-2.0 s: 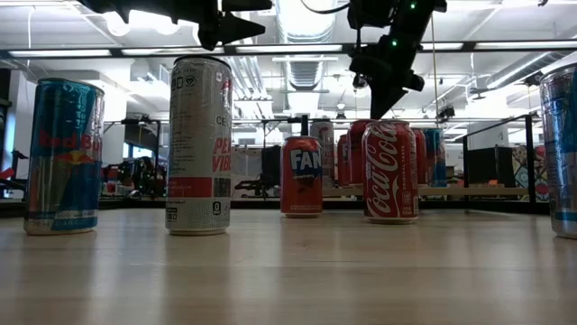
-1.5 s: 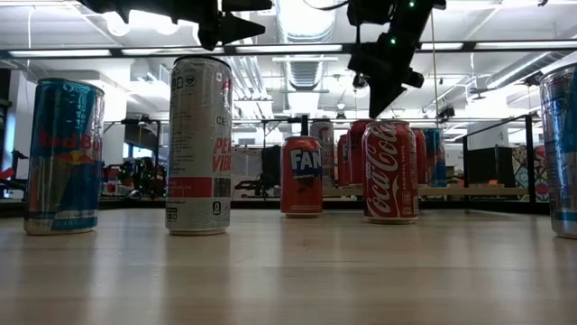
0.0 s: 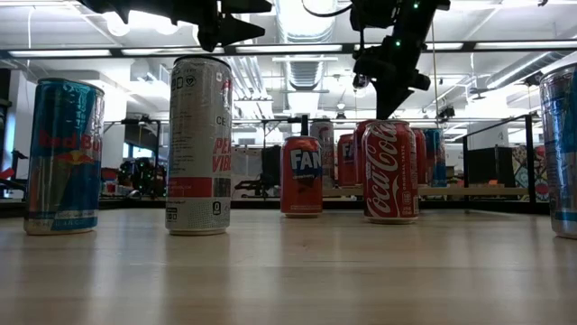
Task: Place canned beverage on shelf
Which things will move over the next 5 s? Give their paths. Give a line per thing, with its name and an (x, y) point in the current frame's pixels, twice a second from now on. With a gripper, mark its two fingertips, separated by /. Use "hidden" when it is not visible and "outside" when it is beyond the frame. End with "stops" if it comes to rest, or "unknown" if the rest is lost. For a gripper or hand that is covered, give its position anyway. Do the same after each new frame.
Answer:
red soda can: (371, 153) (374, 153) (375, 153) (379, 153) (383, 153) (387, 153) (391, 153) (394, 153) (398, 153) stops
robot's right gripper: (382, 123)/(382, 123) (385, 122)/(385, 122) (372, 117)/(372, 117) (380, 123)/(380, 123) (390, 125)/(390, 125) (396, 122)/(396, 122) (402, 109)/(402, 109) (400, 120)/(400, 120) (408, 121)/(408, 121) (411, 120)/(411, 120) (381, 109)/(381, 109)

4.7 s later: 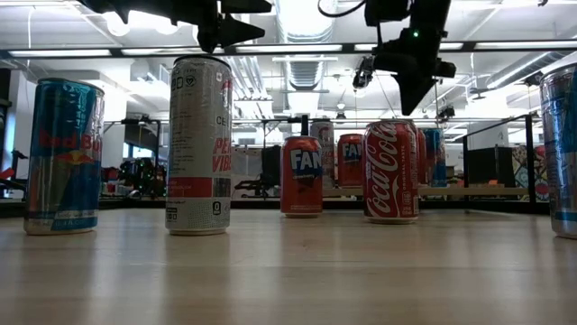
red soda can: (400, 153) (401, 153) (404, 153) (408, 153) (409, 153) (409, 153) (409, 153) (410, 153) (413, 153) stops
robot's left gripper: (263, 32)/(268, 10) (266, 32)/(272, 10) (266, 32)/(272, 9) (266, 32)/(272, 9) (266, 32)/(272, 9) (266, 32)/(272, 9) (266, 32)/(272, 8) (266, 32)/(272, 8) (267, 33)/(274, 8) (304, 26)/outside (362, 40)/(373, 27)
robot's right gripper: (407, 115)/(407, 115) (374, 116)/(374, 116) (372, 138)/(372, 138) (381, 138)/(381, 138) (378, 128)/(378, 128) (401, 103)/(401, 103) (413, 111)/(413, 111) (418, 122)/(418, 122) (425, 122)/(425, 122) (423, 113)/(423, 113) (438, 96)/(438, 96)

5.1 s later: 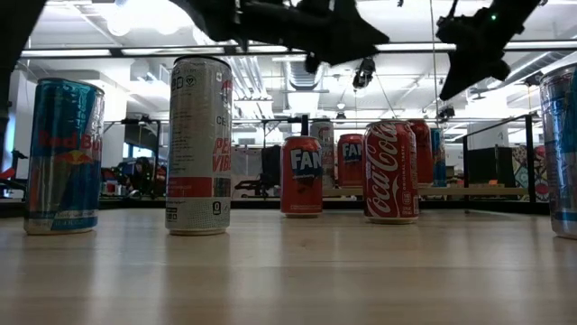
robot's left gripper: (374, 47)/(384, 38) (393, 87)/(393, 87) (398, 110)/(398, 110) (402, 121)/(402, 121) (399, 124)/(399, 124) (395, 127)/(395, 127) (394, 126)/(394, 126) (393, 126)/(393, 126) (384, 132)/(384, 132) stops
robot's right gripper: (442, 99)/(442, 99) (442, 117)/(442, 117) (430, 116)/(430, 116) (430, 117)/(430, 117) (430, 117)/(430, 117) (428, 117)/(428, 117) (433, 116)/(433, 116) (428, 129)/(428, 129) (428, 128)/(428, 128) (422, 127)/(422, 127) (421, 127)/(421, 127)

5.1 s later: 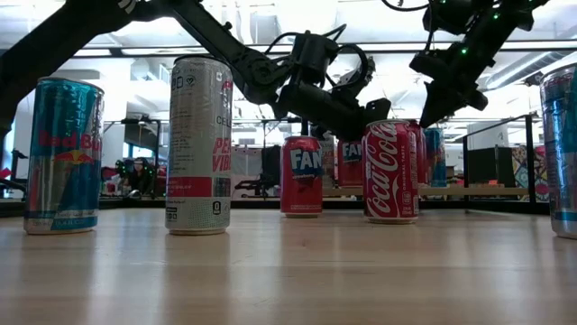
red soda can: (407, 153) (407, 153) (408, 153) (408, 153) (409, 153) (418, 153) (421, 153) stops
robot's left gripper: (382, 135)/(382, 135) (382, 134)/(382, 134) (368, 99)/(368, 99) (319, 42)/(319, 42) (311, 40)/(311, 40) (311, 40)/(311, 40) (311, 41)/(311, 41) stops
robot's right gripper: (421, 126)/(421, 126) (422, 111)/(422, 112) (407, 112)/(407, 112) (403, 121)/(403, 121) (407, 123)/(408, 123) (415, 117)/(415, 117) (419, 114)/(419, 114) (428, 120)/(428, 120) (421, 110)/(421, 110) (428, 123)/(428, 123) (428, 121)/(428, 121)

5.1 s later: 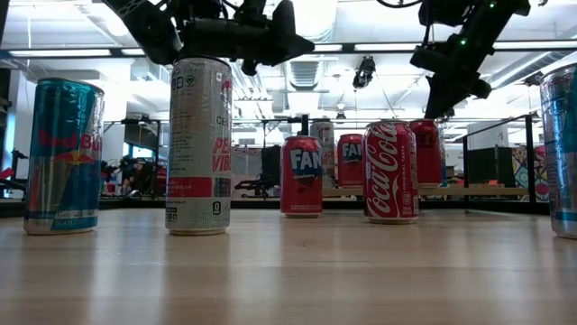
robot's left gripper: (312, 45)/(312, 45) (312, 46)/(312, 46) (312, 47)/(312, 47) (312, 47)/(312, 47) (315, 43)/(315, 43) (303, 9)/(303, 9) outside outside outside outside outside
robot's right gripper: (428, 120)/(428, 120) (416, 109)/(416, 109) (413, 117)/(413, 117) (420, 121)/(420, 121) (406, 103)/(406, 103) (376, 64)/(376, 64) (380, 25)/(380, 25) (381, 17)/(381, 17) stops

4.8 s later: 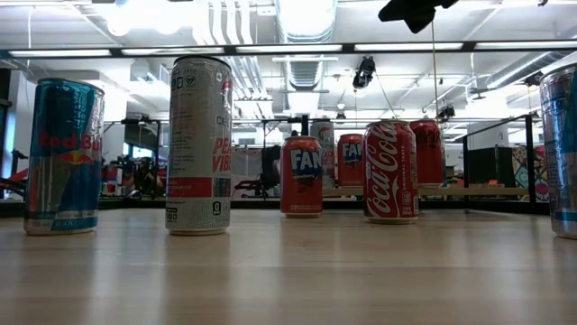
robot's right gripper: (381, 17)/(381, 17) (386, 24)/(386, 24) (393, 44)/(393, 44) stops

